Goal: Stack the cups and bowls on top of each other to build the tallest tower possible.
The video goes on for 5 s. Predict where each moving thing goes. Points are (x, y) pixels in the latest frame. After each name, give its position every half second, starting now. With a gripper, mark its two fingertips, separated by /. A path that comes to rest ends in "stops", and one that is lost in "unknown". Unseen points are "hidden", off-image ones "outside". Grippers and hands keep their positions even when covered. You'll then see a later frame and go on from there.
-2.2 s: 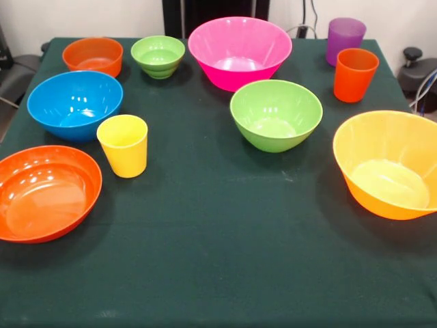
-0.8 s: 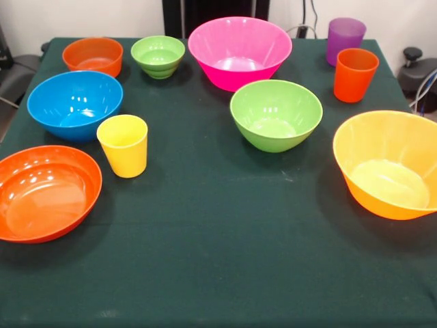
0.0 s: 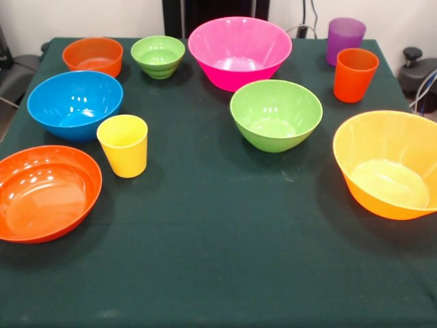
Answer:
robot gripper: outside outside (275, 12)/(306, 14) (271, 23)/(300, 26) (262, 19)/(291, 22) (249, 7)/(277, 9) (223, 2)/(251, 5) (199, 2)/(227, 6) (194, 2)/(222, 6) (179, 4)/(207, 10) (165, 12)/(193, 18)

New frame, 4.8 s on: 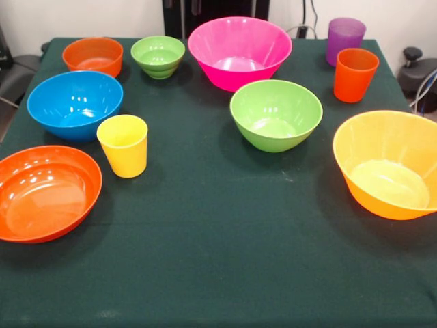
robot gripper: (168, 8)/(196, 14) (161, 18)/(189, 25) (153, 35)/(180, 41) (145, 47)/(173, 54) (139, 34)/(169, 41) (132, 30)/(163, 38) (132, 44)/(161, 52) (128, 49)/(157, 57) (109, 44)/(137, 53) (104, 43)/(132, 52) (114, 51)/(141, 59)

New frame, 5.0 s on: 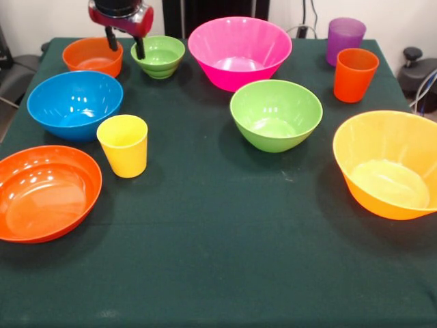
small translucent orange bowl: (93, 57) (93, 57) (93, 57) (93, 57) (93, 57) (93, 57) (93, 57) (96, 57) (109, 46) (112, 44) (112, 44)
small green ribbed bowl: (158, 57) (158, 57) (159, 56) (159, 55) (159, 55) (159, 55) (159, 55) (167, 51) (170, 49) stops
robot gripper: (114, 51)/(141, 59) (119, 61)/(146, 69) (120, 64)/(147, 72) (113, 62)/(140, 70) (102, 56)/(130, 64) (105, 55)/(132, 63) (108, 57)/(135, 66) (116, 58)/(141, 64) (121, 59)/(145, 65) stops

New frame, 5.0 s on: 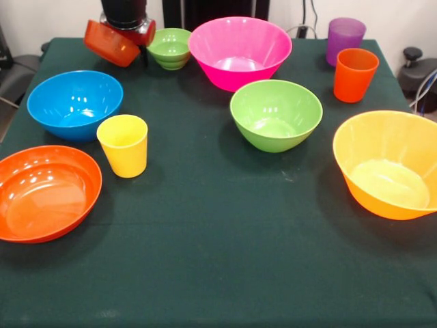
small translucent orange bowl: (112, 44) (112, 44) (112, 44) (112, 44) (109, 49) (104, 57) stops

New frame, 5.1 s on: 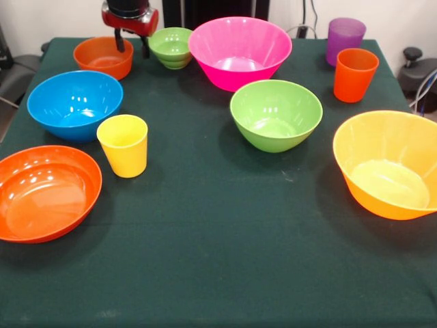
small translucent orange bowl: (104, 57) (106, 57) (107, 52) (109, 51) (117, 43) (133, 21) (149, 6) hidden hidden hidden hidden
robot gripper: (122, 51)/(147, 58) (128, 53)/(141, 57) (129, 51)/(139, 56) (130, 49)/(140, 55) (138, 37)/(147, 44) (157, 14)/(166, 20) (173, 0)/(183, 5) outside outside outside outside

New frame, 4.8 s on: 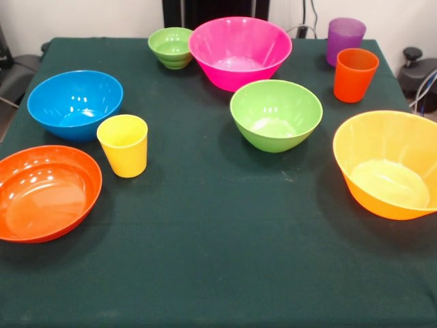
small translucent orange bowl: hidden (212, 1) (206, 11) (201, 30) (200, 62) (199, 96) (201, 141) (204, 186) (196, 224) (200, 233) (213, 212)
robot gripper: outside outside (230, 9)/(241, 18) (229, 25)/(240, 33) (229, 58)/(241, 67) (230, 95)/(243, 103) (234, 142)/(248, 150) (238, 189)/(252, 195) (230, 228)/(244, 234) (234, 238)/(248, 243) (247, 217)/(261, 223)

